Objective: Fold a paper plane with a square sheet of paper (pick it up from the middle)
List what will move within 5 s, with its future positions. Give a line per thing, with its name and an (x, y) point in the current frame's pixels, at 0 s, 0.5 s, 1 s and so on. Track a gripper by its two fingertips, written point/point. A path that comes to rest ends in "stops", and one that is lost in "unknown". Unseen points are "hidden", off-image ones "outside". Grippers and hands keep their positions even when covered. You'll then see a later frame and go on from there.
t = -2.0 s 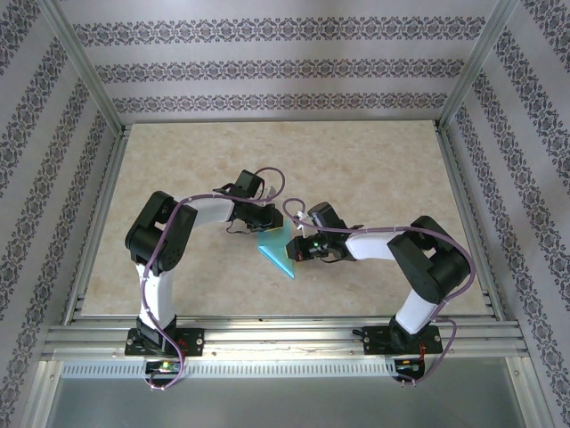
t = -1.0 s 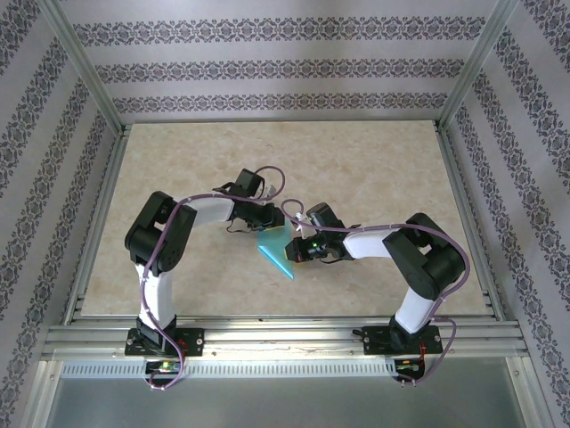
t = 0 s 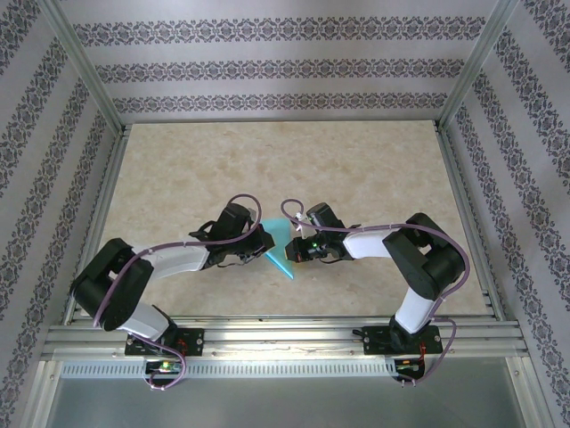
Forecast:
robot's left gripper: (274, 245)/(274, 244) (275, 249)/(276, 249) (272, 257)/(272, 256) stops
robot's right gripper: (286, 254)/(286, 254) (285, 255)/(286, 255) (285, 255)/(285, 255) (286, 246)/(290, 246) (274, 264)/(275, 264) (276, 267)/(276, 267) (281, 270)/(281, 270) (283, 274)/(283, 274) (291, 281)/(291, 281) (286, 275)/(286, 275) (277, 265)/(277, 265)

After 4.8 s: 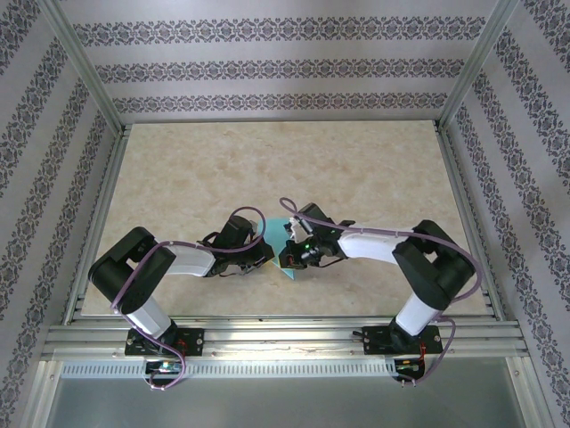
robot's left gripper: (273, 256)/(274, 256) (274, 255)/(274, 255) (275, 254)/(276, 254) (263, 249)/(264, 248) (251, 245)/(252, 245) (272, 244)/(273, 244) (271, 250)/(272, 250) stops
robot's right gripper: (280, 266)/(280, 266) (281, 270)/(282, 270) (281, 270)/(281, 270) (281, 270)/(282, 270) (281, 270)/(282, 270) (285, 270)/(285, 270) (279, 263)/(279, 263) (279, 267)/(279, 267) (276, 262)/(277, 262) (293, 277)/(293, 277) (305, 263)/(306, 264)

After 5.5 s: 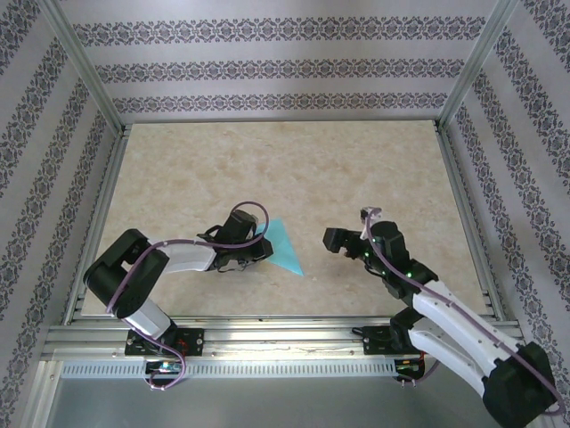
light blue paper sheet: (277, 244) (277, 244) (276, 245) (276, 245) (276, 242) (277, 238) (278, 237) (279, 235) (281, 234) (283, 233) (286, 234)
robot's left gripper: (269, 252)/(271, 251) (260, 239)/(266, 237) (251, 248)/(260, 243) (256, 252)/(264, 246) (256, 251)/(264, 245) (254, 247)/(265, 239) (253, 245)/(264, 237) (257, 244)/(268, 235) (264, 238)/(273, 230) stops
robot's right gripper: (326, 231)/(351, 234) (320, 243)/(337, 246) (291, 248)/(300, 248) (291, 247)/(295, 248) (288, 248)/(290, 248) (290, 242)/(290, 242) (289, 238)/(289, 238) (288, 235)/(288, 235) (290, 236)/(290, 236) (292, 236)/(292, 236) (295, 236)/(295, 236)

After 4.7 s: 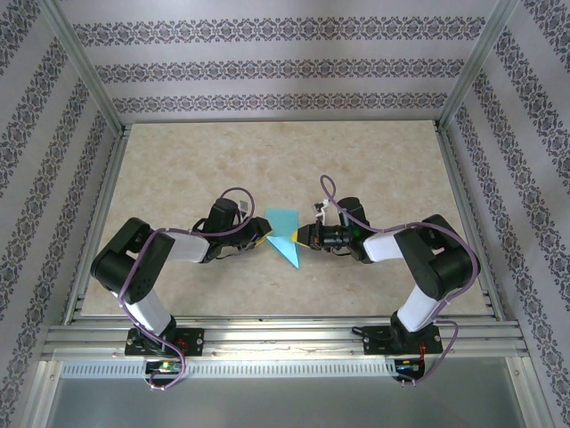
light blue paper sheet: (284, 233) (287, 234) (288, 234) (289, 234) (278, 234) (266, 234) (260, 234) stops
robot's left gripper: (267, 234)/(272, 229) (270, 231)/(275, 226) (272, 229)/(274, 226) (272, 228)/(273, 227) (269, 224)/(269, 223) (254, 228)/(255, 228) (251, 226)/(251, 226) (249, 227)/(249, 227) (249, 226)/(249, 226) (235, 237)/(251, 221) (247, 234)/(257, 222)
robot's right gripper: (292, 237)/(293, 238) (295, 236)/(295, 236) (297, 237)/(297, 237) (299, 238)/(299, 238) (302, 233)/(308, 236) (283, 259)/(291, 253) (264, 259)/(271, 252) (261, 255)/(267, 250) (264, 251)/(265, 250) (275, 247)/(276, 247) (274, 247)/(274, 247)

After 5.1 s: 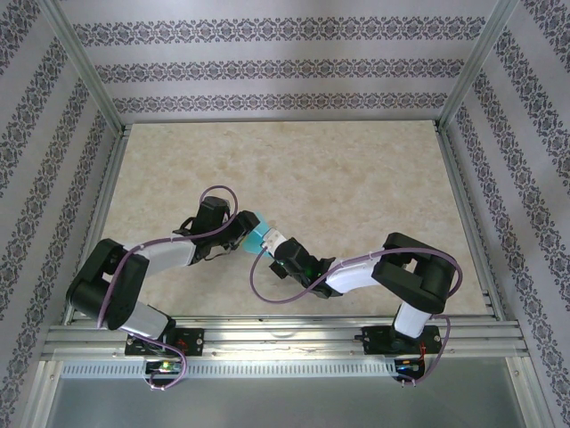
robot's left gripper: (247, 233)/(258, 222) (253, 225)/(253, 225) (254, 224)/(254, 224) (254, 225)/(254, 225) (254, 225)/(254, 225) (251, 226)/(255, 222) (242, 222)/(250, 214) (242, 224)/(249, 216) (248, 225)/(252, 220) (252, 229)/(255, 226) (254, 229)/(256, 227)

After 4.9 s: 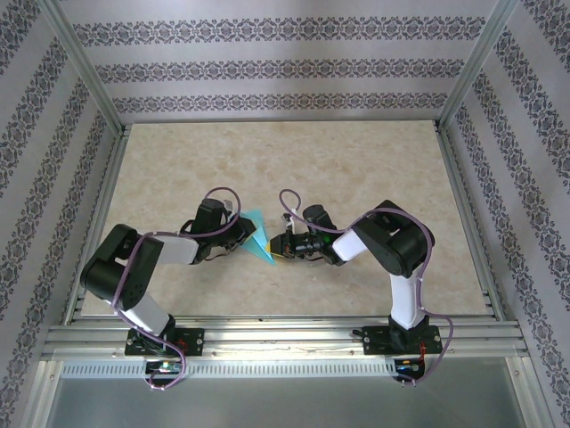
robot's right gripper: (266, 249)/(266, 249) (266, 249)/(267, 249) (266, 249)/(267, 249) (267, 249)/(267, 249) (269, 248)/(269, 248) (269, 247)/(269, 247) (270, 247)/(270, 247) (271, 247)/(273, 248) (270, 249)/(274, 251) (273, 253)/(274, 253) (275, 257)/(277, 257)

